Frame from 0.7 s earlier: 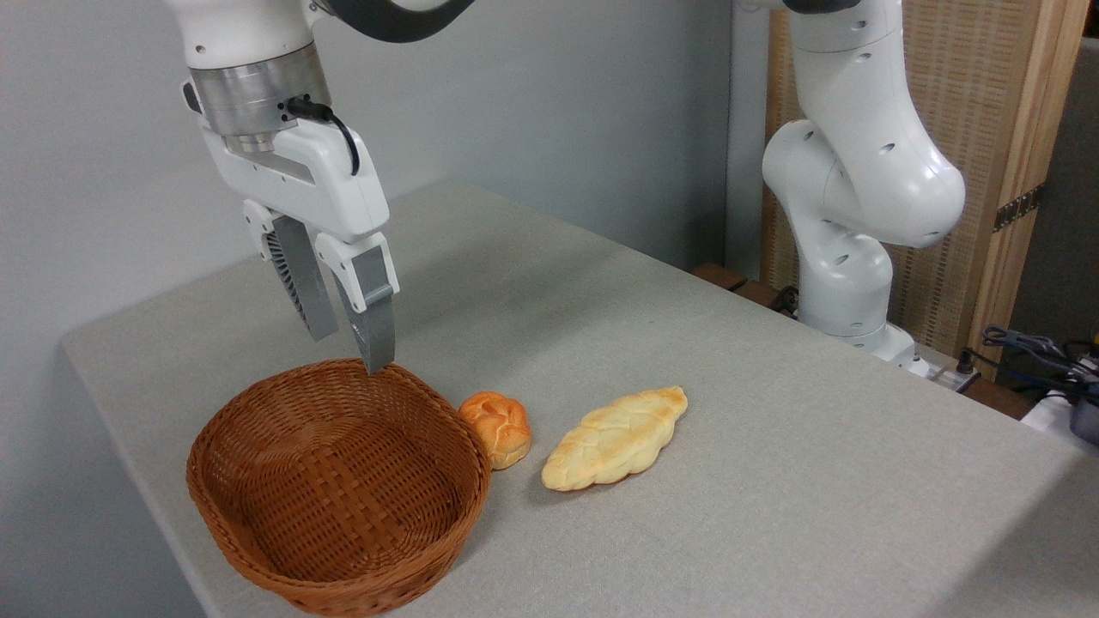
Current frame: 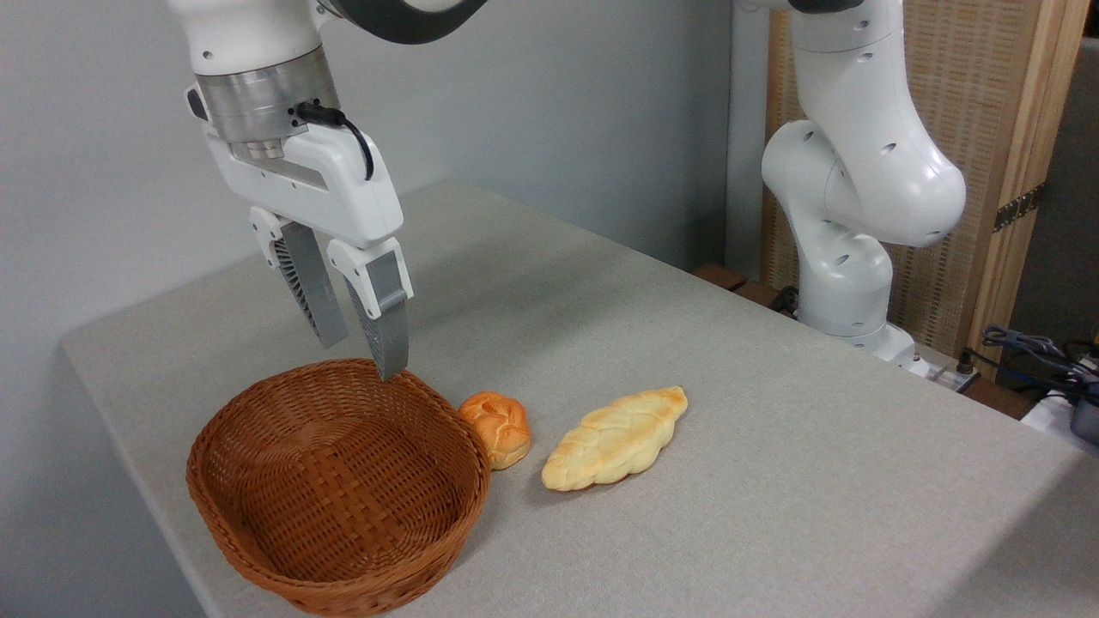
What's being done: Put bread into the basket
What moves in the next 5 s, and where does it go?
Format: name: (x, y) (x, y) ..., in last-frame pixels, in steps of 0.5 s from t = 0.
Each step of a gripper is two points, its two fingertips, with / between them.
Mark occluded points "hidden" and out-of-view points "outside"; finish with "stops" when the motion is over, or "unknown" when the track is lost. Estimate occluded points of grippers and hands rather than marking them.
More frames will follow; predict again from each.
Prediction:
round orange bread roll: (495, 429) (495, 429) (495, 429) (495, 429) (495, 429) (495, 429) (495, 429) (495, 429) (492, 428) (494, 414) (479, 374)
robot gripper: (333, 343)/(392, 378) (371, 340)/(428, 369) (420, 343)/(475, 375) (478, 377)/(526, 415) (474, 380)/(517, 423) (470, 382)/(512, 425) (476, 394)/(516, 434) (479, 406)/(517, 445) (478, 416)/(510, 449) (489, 408)/(511, 429) (477, 366)/(498, 387)

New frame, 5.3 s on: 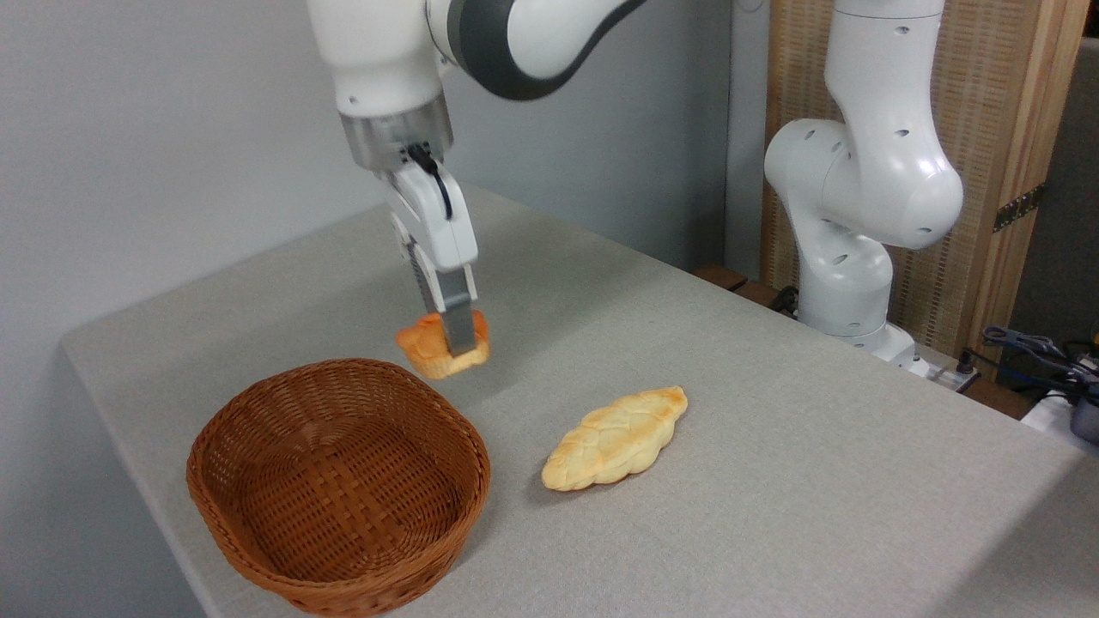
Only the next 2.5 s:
round orange bread roll: (445, 343) (408, 365) (380, 386) (385, 403) (390, 421) (393, 434)
robot gripper: (443, 333)/(464, 354) (408, 356)/(429, 377) (378, 375)/(401, 399) (370, 378)/(398, 410) (362, 381)/(394, 422) (355, 383)/(392, 431)

